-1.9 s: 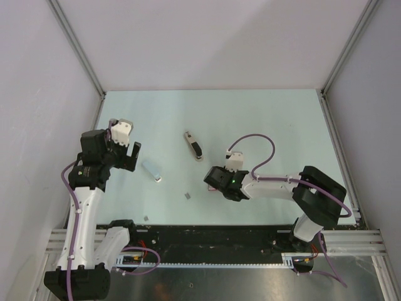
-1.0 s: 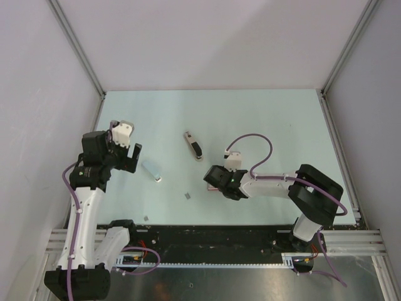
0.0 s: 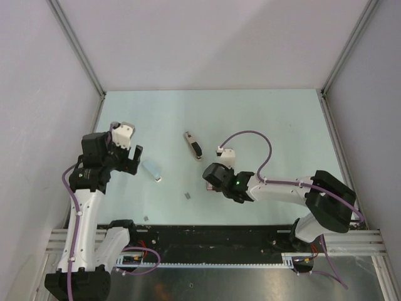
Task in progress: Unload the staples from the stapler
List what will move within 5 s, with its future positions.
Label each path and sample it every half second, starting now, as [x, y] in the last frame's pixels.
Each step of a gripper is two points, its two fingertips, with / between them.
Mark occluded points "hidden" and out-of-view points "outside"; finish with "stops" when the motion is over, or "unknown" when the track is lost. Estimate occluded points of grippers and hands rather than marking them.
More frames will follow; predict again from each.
robot's left gripper: [117, 152]/[139, 160] [124, 153]/[144, 163] [153, 158]/[165, 178] [187, 182]/[181, 203] [195, 182]/[186, 201] [197, 180]/[189, 198] [198, 180]/[193, 195] [195, 182]/[192, 198] [191, 191]/[191, 198] [192, 192]/[192, 196] [192, 194]/[192, 194]
robot's right gripper: [215, 181]/[219, 181] [191, 194]/[199, 190] [193, 187]/[204, 181] [229, 152]/[241, 151] [231, 151]/[241, 150] [233, 150]/[241, 150] stops

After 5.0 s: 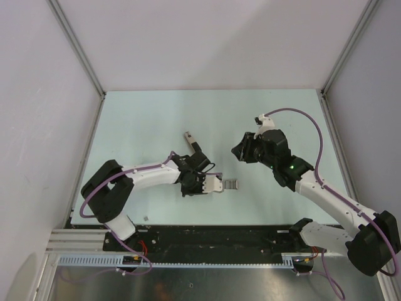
robot's left gripper: [192, 194]/[192, 194] [202, 140]/[202, 140] [202, 121]/[202, 121] [202, 120]/[202, 120] [201, 126]/[201, 126] [201, 127]/[201, 127] [201, 127]/[201, 127] [195, 113]/[198, 115] [172, 133]/[180, 137] [169, 141]/[177, 146] [171, 143]/[178, 148]
robot's right gripper: [232, 150]/[238, 150] [229, 147]/[238, 146] [213, 139]/[220, 134] [207, 137]/[210, 131] [203, 133]/[204, 130] [200, 132]/[201, 131] [199, 132]/[199, 131] [209, 136]/[210, 136] [225, 175]/[226, 175] [230, 182]/[232, 182] [231, 184]/[232, 184]

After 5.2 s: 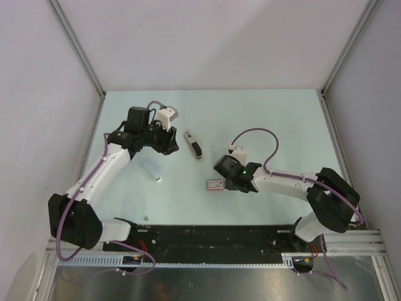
robot's left gripper: [172, 143]/[179, 148] [172, 144]/[179, 149] [172, 144]/[179, 149] [172, 144]/[179, 149] [173, 144]/[179, 150] [173, 144]/[180, 150] [177, 147]/[183, 152] [176, 148]/[182, 154] [176, 149]/[182, 155] stops
robot's right gripper: [231, 184]/[233, 184] [231, 185]/[233, 185] [230, 186]/[232, 186] [230, 186]/[232, 186] [229, 186]/[233, 186] [228, 184]/[232, 184] [232, 177]/[232, 177] [232, 187]/[232, 187] [231, 187]/[231, 187] [232, 186]/[232, 186] [234, 192]/[234, 192]

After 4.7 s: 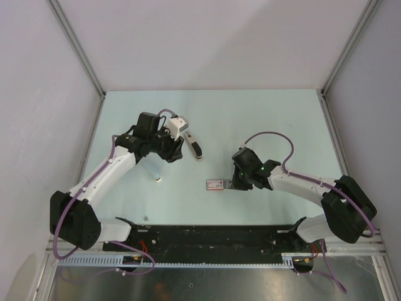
red and white staple box with sliding tray: [222, 185] [222, 185] [222, 185] [222, 185] [222, 185] [222, 185] [220, 185] [218, 184] [216, 184] [214, 184] [212, 184]
robot's left gripper: [176, 150]/[182, 156] [176, 151]/[182, 158] [184, 159]/[188, 167] [194, 172]/[196, 180] [198, 175]/[200, 183] [201, 177]/[202, 184] stops
robot's right gripper: [232, 187]/[232, 187] [233, 191]/[233, 191] [233, 179]/[236, 180] [241, 188]/[245, 191] [238, 186]/[239, 187] [238, 185]/[239, 186] [234, 184]/[235, 185] [233, 185]/[234, 185] [231, 184]/[231, 185] [224, 184]/[224, 184] [219, 183]/[221, 184]

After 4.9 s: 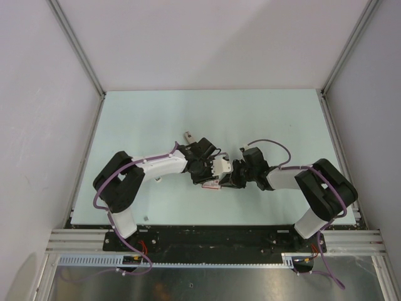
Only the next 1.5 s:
robot's left gripper: [202, 176]/[203, 183] [202, 175]/[203, 182] [201, 176]/[202, 183] [197, 156]/[202, 175]

